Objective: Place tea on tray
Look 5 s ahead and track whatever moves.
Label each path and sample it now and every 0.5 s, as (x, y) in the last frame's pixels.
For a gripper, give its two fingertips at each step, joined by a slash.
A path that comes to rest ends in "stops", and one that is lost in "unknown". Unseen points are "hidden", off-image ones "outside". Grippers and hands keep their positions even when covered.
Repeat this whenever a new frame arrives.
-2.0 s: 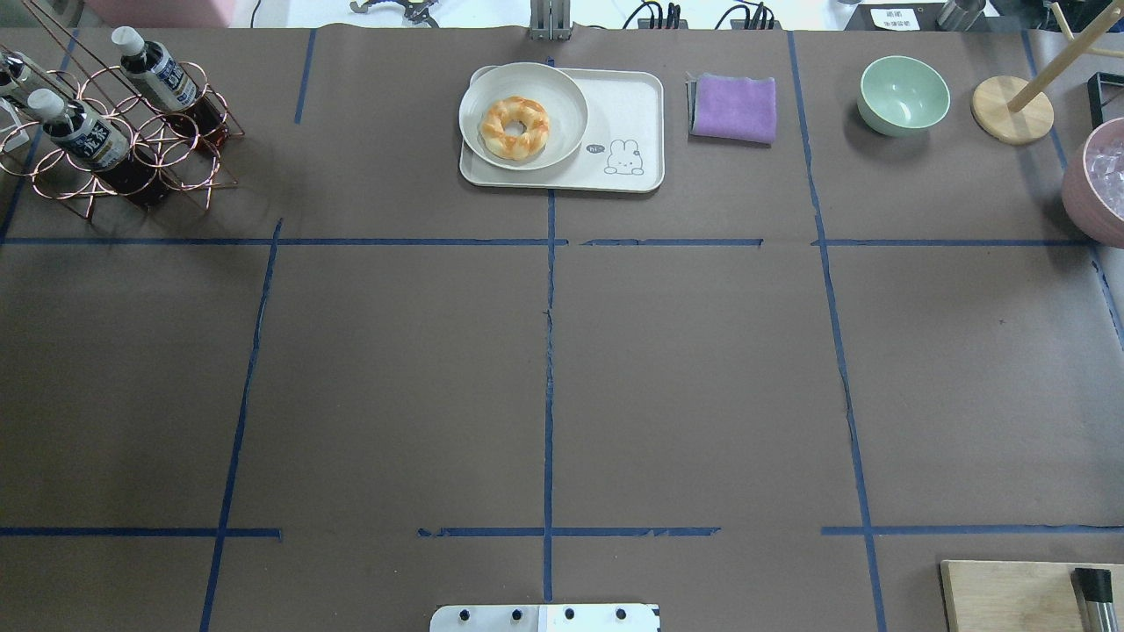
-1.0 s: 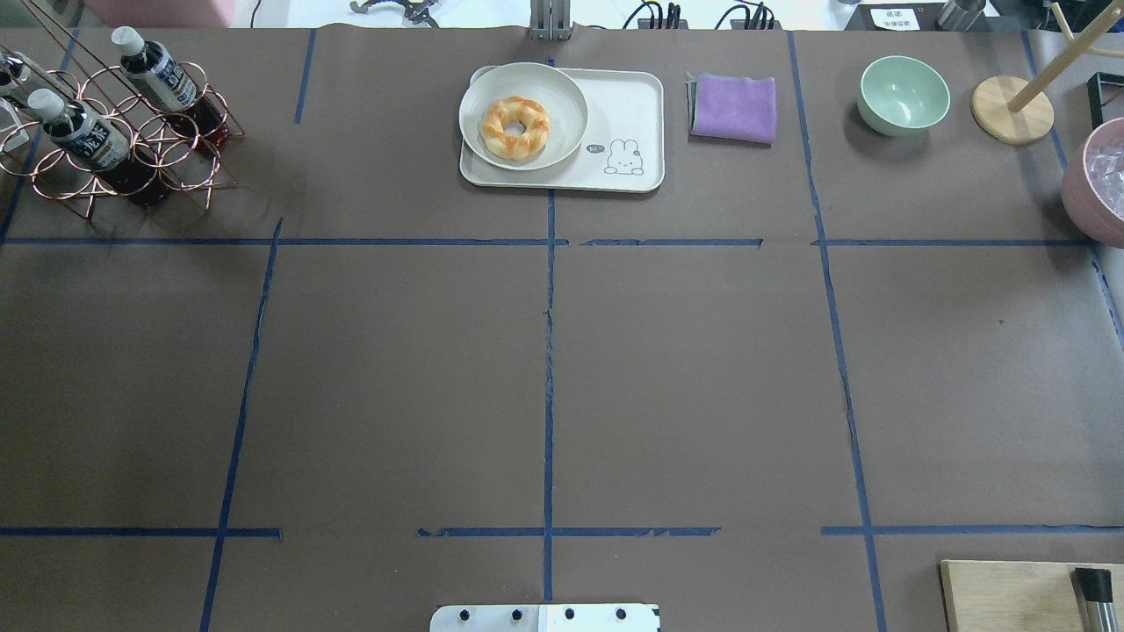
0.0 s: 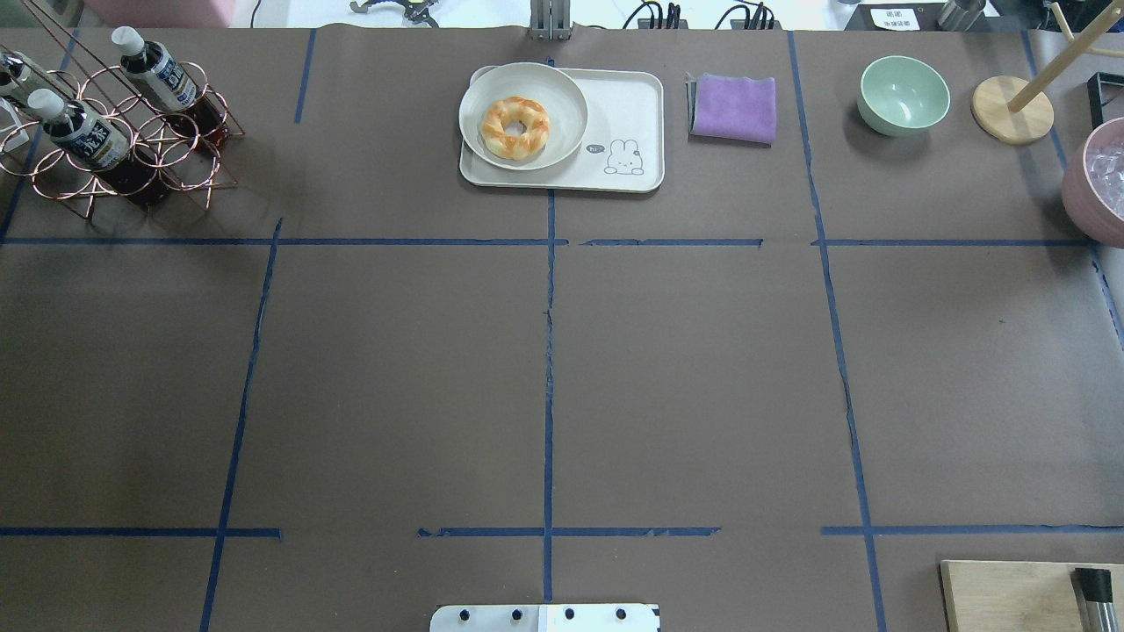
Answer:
robot's left gripper: outside outside outside outside/(4, 134) outside/(48, 110) outside/(62, 110) (19, 103)/(83, 104) (33, 101)/(88, 101) (37, 100)/(89, 101) (40, 100)/(85, 101) (44, 97)/(75, 98)

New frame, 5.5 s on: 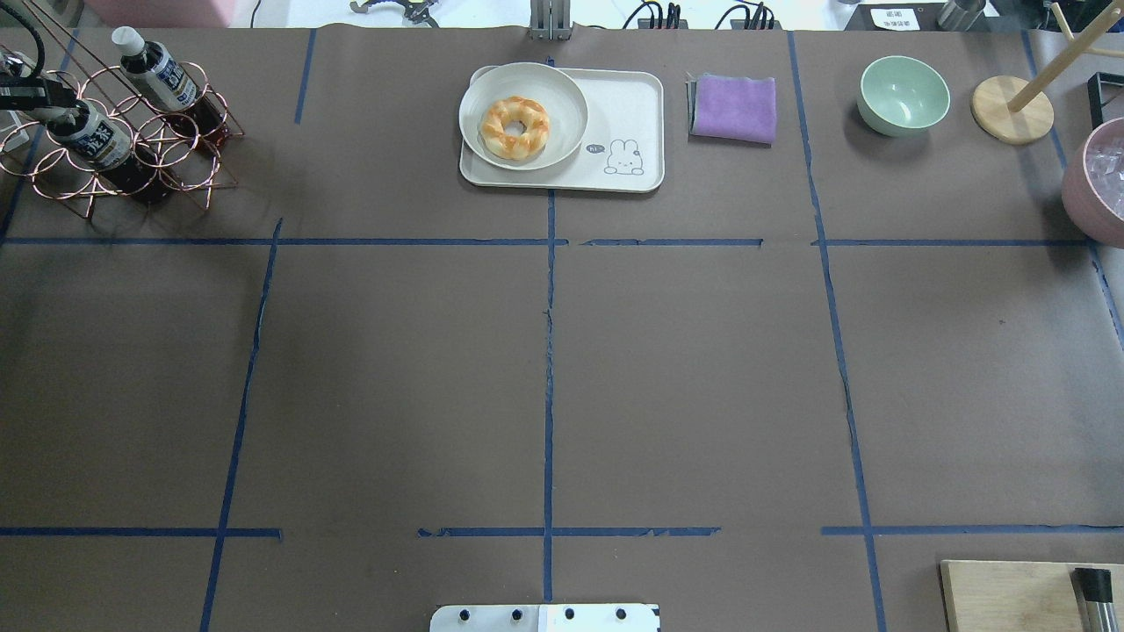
dark tea bottle with white cap: (104, 147) (91, 134) (75, 118) (50, 98) (43, 102) (73, 125) (207, 156) (363, 218) (481, 250) hidden hidden
robot's left gripper: (46, 96)/(72, 96) (28, 78)/(54, 78) (3, 55)/(31, 54) outside outside outside (148, 82)/(184, 80) (331, 163)/(364, 161) (460, 194)/(491, 193) (518, 236)/(547, 235) (531, 248)/(563, 248)

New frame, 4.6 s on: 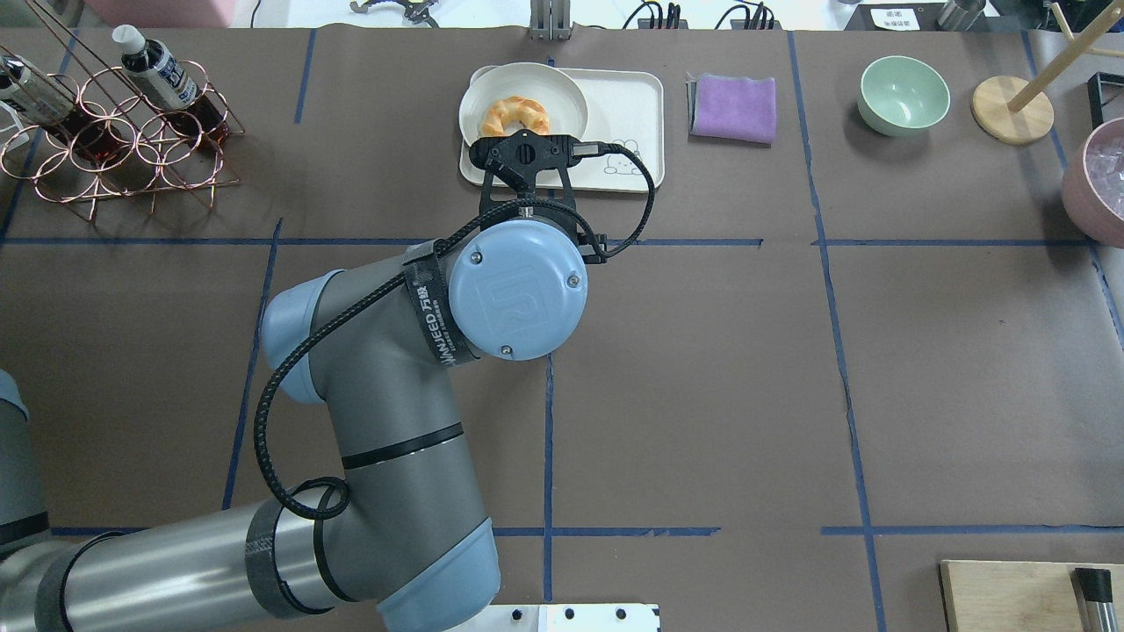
robot's left gripper: (524, 242)/(553, 241) (523, 249)/(572, 249) (509, 241)/(591, 242) (441, 191)/(527, 195) (247, 141)/(335, 157) (43, 185)/(130, 213) outside/(21, 235) outside outside outside outside
robot's right gripper: outside outside outside outside outside (1113, 150)/outside (849, 144)/(926, 159) (632, 220)/(724, 225) (504, 262)/(592, 264) (484, 251)/(566, 252) (494, 255)/(574, 254)

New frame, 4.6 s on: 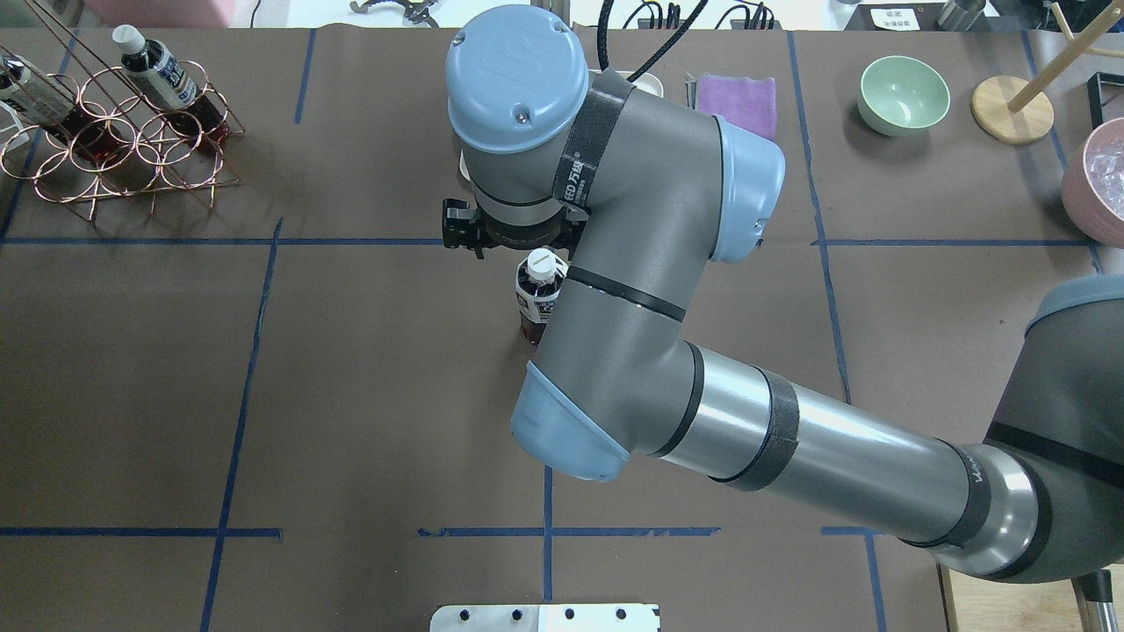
dark tea bottle with white cap: (544, 298) (544, 298) (544, 298) (544, 298) (549, 272) (555, 242) (610, 147) (632, 97) (639, 81) stops
robot's right gripper: (486, 251)/(568, 252) (498, 257)/(576, 256) (518, 263)/(569, 262) (522, 268)/(565, 267) (526, 264)/(554, 264) (539, 214)/(568, 215) (607, 106)/(636, 107) (626, 44)/(652, 45) (637, 40)/(662, 40) (632, 40)/(656, 41) (629, 45)/(653, 45)

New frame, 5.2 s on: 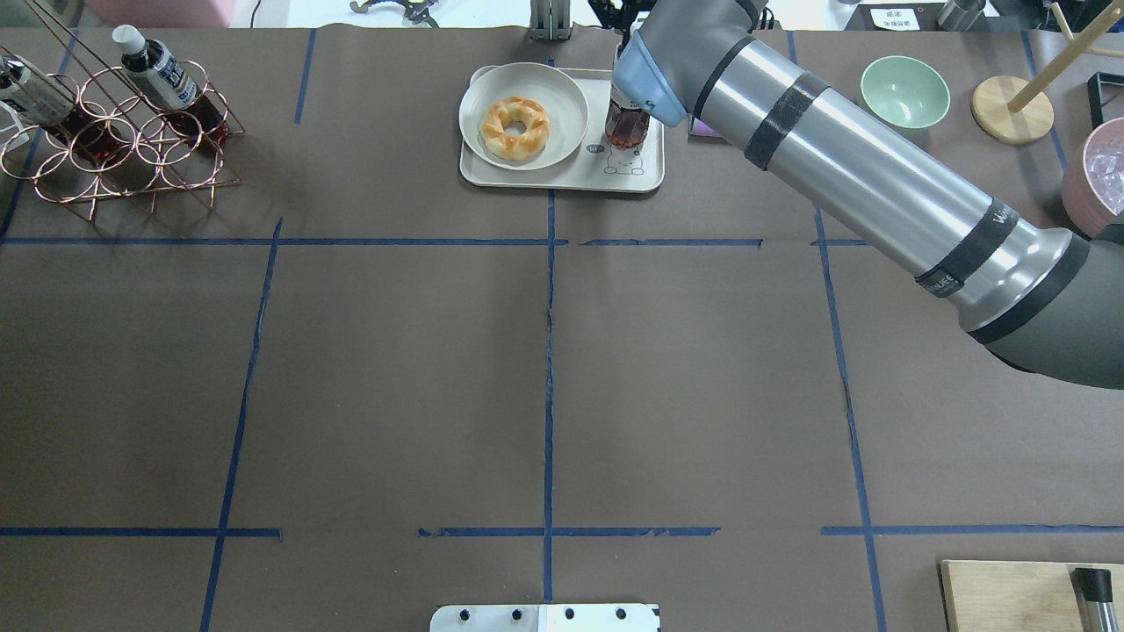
robot's right gripper: (629, 45)/(654, 46) (618, 44)/(667, 44) (610, 27)/(680, 27) (680, 39)/(761, 43) (918, 142)/(998, 129) (1121, 202)/outside outside outside outside outside outside

